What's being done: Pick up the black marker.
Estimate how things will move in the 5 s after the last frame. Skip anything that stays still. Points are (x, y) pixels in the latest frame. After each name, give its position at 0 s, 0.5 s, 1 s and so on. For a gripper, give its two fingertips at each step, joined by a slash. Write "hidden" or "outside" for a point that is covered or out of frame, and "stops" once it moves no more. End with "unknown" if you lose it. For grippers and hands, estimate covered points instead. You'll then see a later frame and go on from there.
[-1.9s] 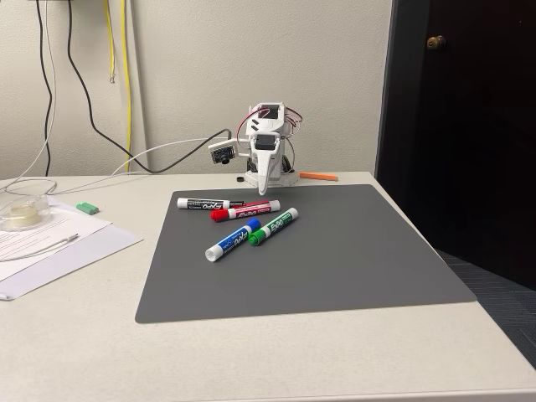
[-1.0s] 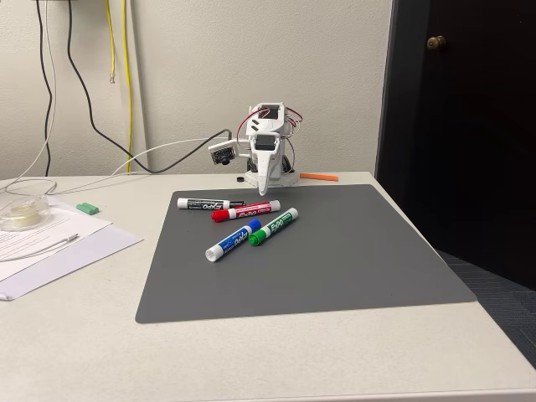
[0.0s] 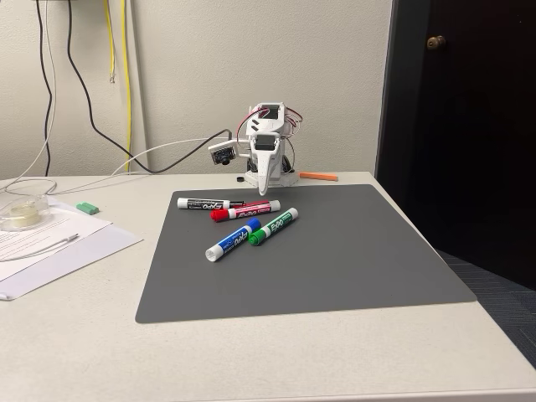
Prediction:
white robot gripper: (262, 194)/(263, 193) (262, 194)/(263, 193) (262, 194)/(263, 193) (262, 194)/(263, 193) (256, 186)/(258, 186) (242, 174)/(247, 178) (230, 176)/(236, 180) (218, 179)/(224, 183) (214, 185)/(219, 187) (216, 190)/(219, 190) (197, 182)/(199, 182)

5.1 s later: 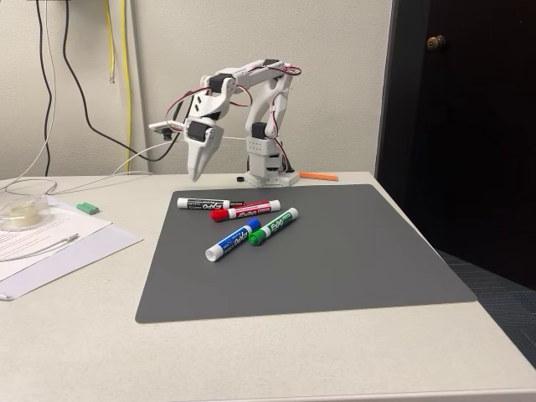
black marker: (211, 204) (211, 204) (211, 204) (211, 204) (211, 204) (212, 203) (213, 199) (207, 194) (208, 186) (207, 196) (204, 200)
white robot gripper: (193, 180)/(195, 181) (191, 190)/(197, 191) (184, 183)/(199, 194) (186, 185)/(199, 193) (191, 188)/(201, 191) (206, 199)/(215, 197) (216, 203)/(225, 199) (218, 205)/(226, 202) (220, 203)/(224, 200) (214, 207)/(223, 202) (213, 202)/(219, 200)

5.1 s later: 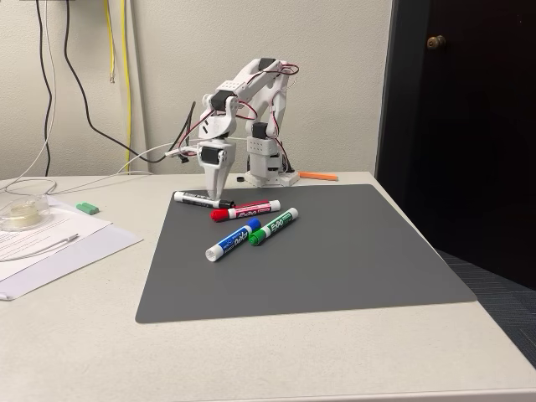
black marker: (204, 200) (204, 200) (205, 200) (206, 199) (207, 199) (208, 191) (209, 168) (219, 133) (262, 119) (268, 127) (268, 129)
white robot gripper: (214, 200)/(218, 199) (214, 203)/(220, 200) (214, 205)/(222, 201) (215, 207)/(224, 202) (218, 207)/(224, 201) (219, 198)/(225, 193) (219, 174)/(226, 169) (231, 134)/(238, 133) (280, 114)/(281, 120) (286, 120)/(287, 129) (286, 123)/(286, 132)

